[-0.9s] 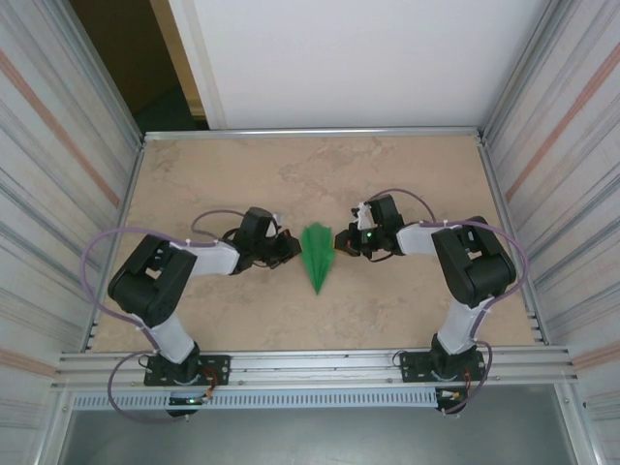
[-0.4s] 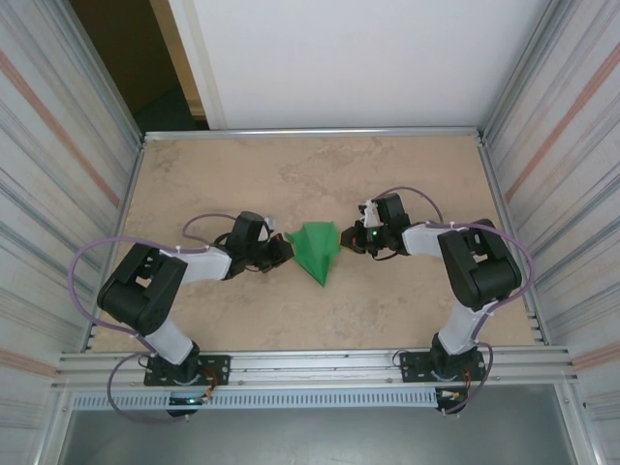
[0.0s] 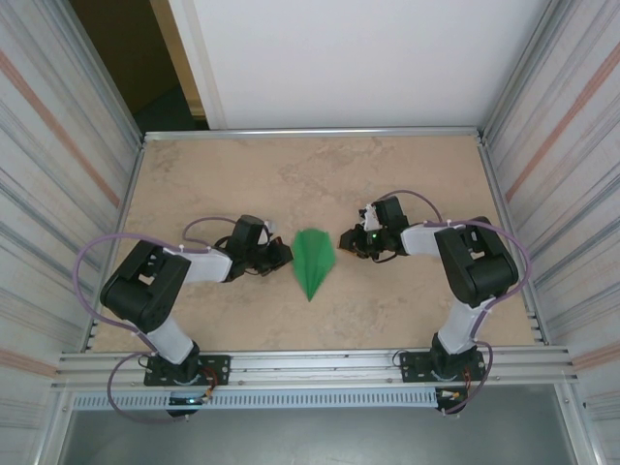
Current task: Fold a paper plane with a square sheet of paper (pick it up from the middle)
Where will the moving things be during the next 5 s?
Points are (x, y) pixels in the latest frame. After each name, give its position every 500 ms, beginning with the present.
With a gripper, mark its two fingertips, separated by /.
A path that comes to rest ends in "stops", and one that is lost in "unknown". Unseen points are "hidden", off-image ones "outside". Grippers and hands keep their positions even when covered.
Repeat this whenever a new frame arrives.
green paper plane: (313, 259) (310, 259) (310, 259) (310, 259) (310, 259) (313, 255) (325, 230) (334, 212) (329, 214) stops
robot's left gripper: (294, 257)/(294, 257) (295, 256)/(295, 256) (295, 256)/(295, 256) (296, 255)/(296, 255) (296, 254)/(297, 254) (297, 255)/(297, 255) (282, 245)/(290, 240) (238, 251)/(260, 239) (237, 257)/(259, 245) stops
robot's right gripper: (338, 245)/(342, 247) (323, 255)/(335, 256) (313, 273)/(323, 273) (306, 271)/(318, 271) (300, 274)/(314, 272) (305, 272)/(312, 271) (318, 264)/(319, 264) (332, 225)/(333, 225) (330, 230)/(337, 230) (327, 227)/(339, 226) (327, 225)/(343, 224)

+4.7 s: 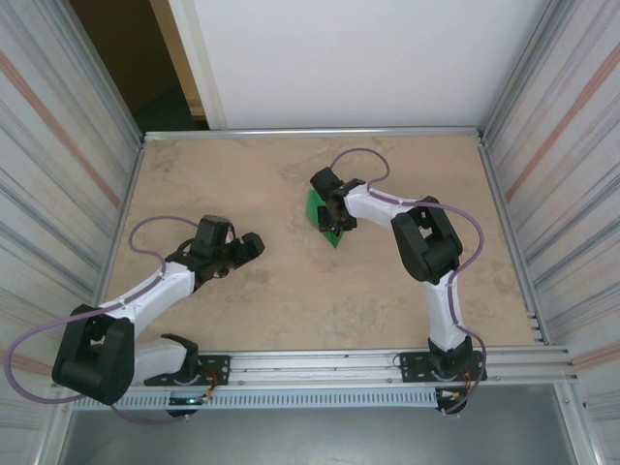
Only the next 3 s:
robot's left gripper: (237, 258)/(260, 246) (235, 256)/(258, 244) (196, 232)/(227, 219) (154, 247)/(188, 234) (185, 226)/(218, 225) (190, 220)/(222, 221) (190, 218)/(222, 220)
robot's right gripper: (327, 226)/(340, 225) (328, 215)/(345, 215) (397, 182)/(432, 192) (438, 218)/(470, 232) (424, 216)/(456, 224) (420, 216)/(452, 222) (420, 216)/(452, 222)

